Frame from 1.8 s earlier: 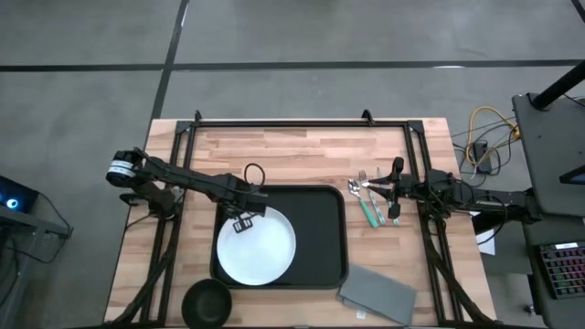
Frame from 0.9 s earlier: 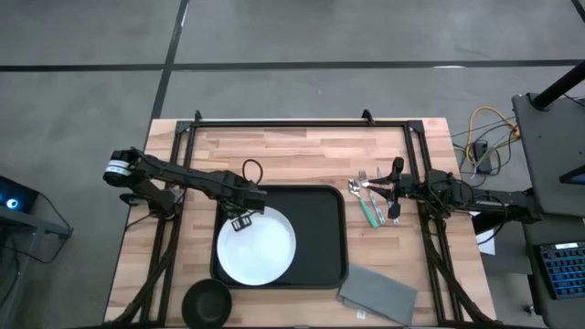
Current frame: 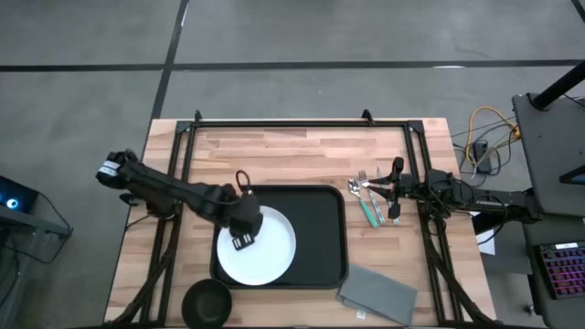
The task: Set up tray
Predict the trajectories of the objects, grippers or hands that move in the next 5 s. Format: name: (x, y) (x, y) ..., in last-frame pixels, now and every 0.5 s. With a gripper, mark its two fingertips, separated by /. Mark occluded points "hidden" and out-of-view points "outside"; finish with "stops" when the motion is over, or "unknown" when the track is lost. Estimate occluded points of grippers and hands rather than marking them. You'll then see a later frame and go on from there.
black bowl: (207, 304) (207, 304) (207, 304) (207, 304) (207, 304) (207, 304) (207, 304) (216, 311) (229, 311) (242, 291) (256, 267)
robot's left gripper: (242, 216)/(244, 223) (235, 248)/(238, 256) (235, 259)/(237, 268) (225, 275)/(225, 284) (222, 281)/(222, 290) (220, 278)/(219, 286) (219, 278)/(219, 286) (221, 294)/(221, 294) (227, 294)/(227, 294) (247, 269)/(247, 269) (250, 245)/(250, 245)

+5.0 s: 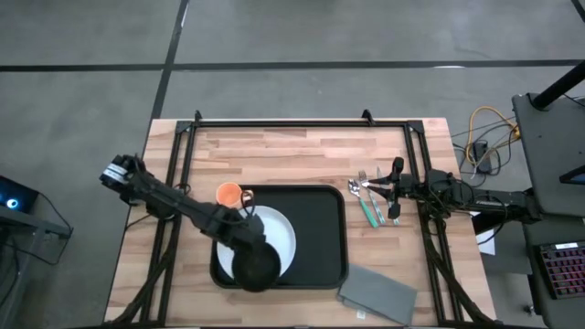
black bowl: (256, 267) (254, 257) (252, 250) (251, 247) (253, 247) (254, 247) (254, 248) (256, 243) stops
robot's left gripper: (250, 245)/(250, 245) (249, 235)/(249, 235) (246, 231)/(246, 231) (246, 226)/(246, 226) (247, 226)/(247, 226) (246, 225)/(248, 229) (249, 224)/(251, 228) (270, 216)/(270, 221) (286, 214)/(285, 219) (265, 209)/(263, 214) (239, 201)/(238, 205)

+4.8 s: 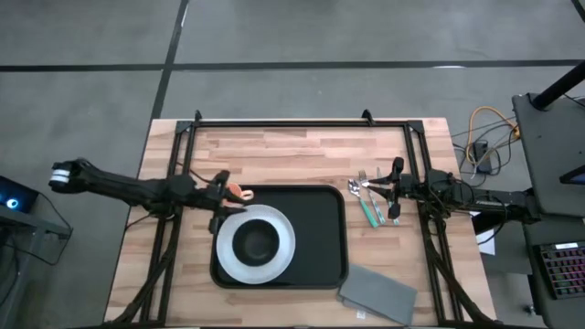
robot's left gripper: (247, 202)/(246, 207) (233, 199)/(232, 204) (226, 200)/(225, 205) (225, 205)/(223, 210) (226, 208)/(224, 212) (227, 209)/(225, 213) (229, 210)/(228, 215) (231, 211)/(229, 215) (227, 207)/(226, 212) stops
robot's right gripper: (367, 186)/(368, 182) (367, 186)/(368, 182) (367, 186)/(368, 182) (367, 186)/(368, 182) (367, 186)/(368, 182) (367, 186)/(368, 182) (367, 186)/(368, 182) (367, 186)/(368, 182) (367, 185)/(368, 182) (368, 195)/(368, 192) (374, 206)/(372, 200)

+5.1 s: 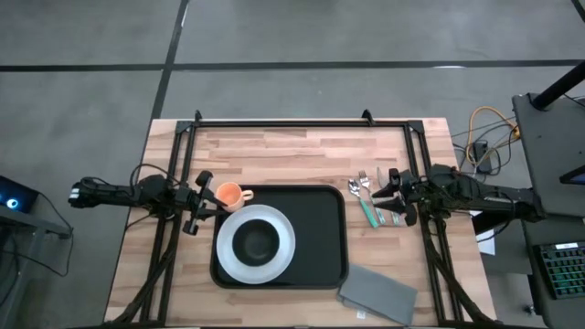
gray folded napkin: (378, 294) (378, 294) (378, 294) (378, 294) (378, 294) (378, 295) (382, 297) (385, 299) (372, 294) (345, 279) (335, 265)
robot's right gripper: (374, 205)/(371, 197) (375, 216)/(374, 208) (375, 232)/(375, 223) (378, 252)/(376, 241) (368, 269)/(366, 258) (361, 276)/(359, 266) (359, 279)/(358, 274) (369, 282)/(369, 282) (352, 285)/(352, 285) (330, 258)/(330, 258) (326, 239)/(326, 239)

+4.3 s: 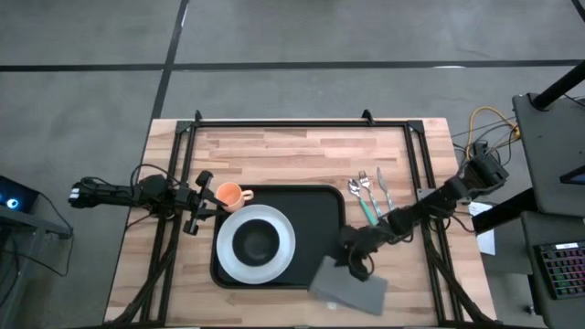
gray folded napkin: (348, 285) (339, 271) (330, 256) (327, 250) (319, 246) (319, 242) (318, 243) (320, 239) stops
robot's right gripper: (334, 265)/(334, 265) (326, 246)/(326, 246) (326, 231)/(326, 231) (327, 224)/(327, 224) (319, 220)/(319, 220) (329, 221)/(329, 221) (330, 220)/(330, 220) (332, 218)/(332, 218) (329, 217)/(333, 216) (323, 217)/(331, 215) (329, 214)/(338, 211)

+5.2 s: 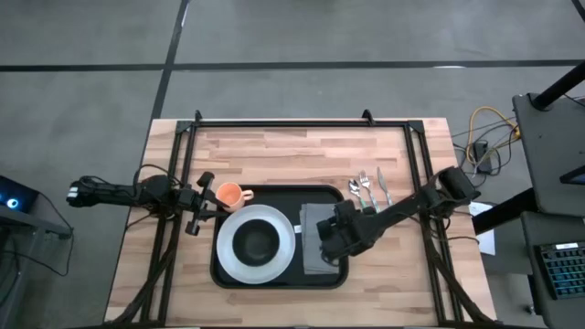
fork with patterned handle: (371, 196) (371, 196) (371, 196) (371, 196) (371, 196) (371, 196) (372, 196) (372, 195) (373, 194) (369, 198) (366, 208)
robot's right gripper: (335, 216)/(345, 213) (348, 211)/(358, 207) (363, 208)/(373, 204) (368, 203)/(377, 198) (368, 198)/(377, 193) (367, 200)/(375, 196) (371, 202)/(379, 198) (375, 200)/(375, 200) (373, 199)/(374, 199) (367, 195)/(367, 195) (366, 213)/(367, 213)

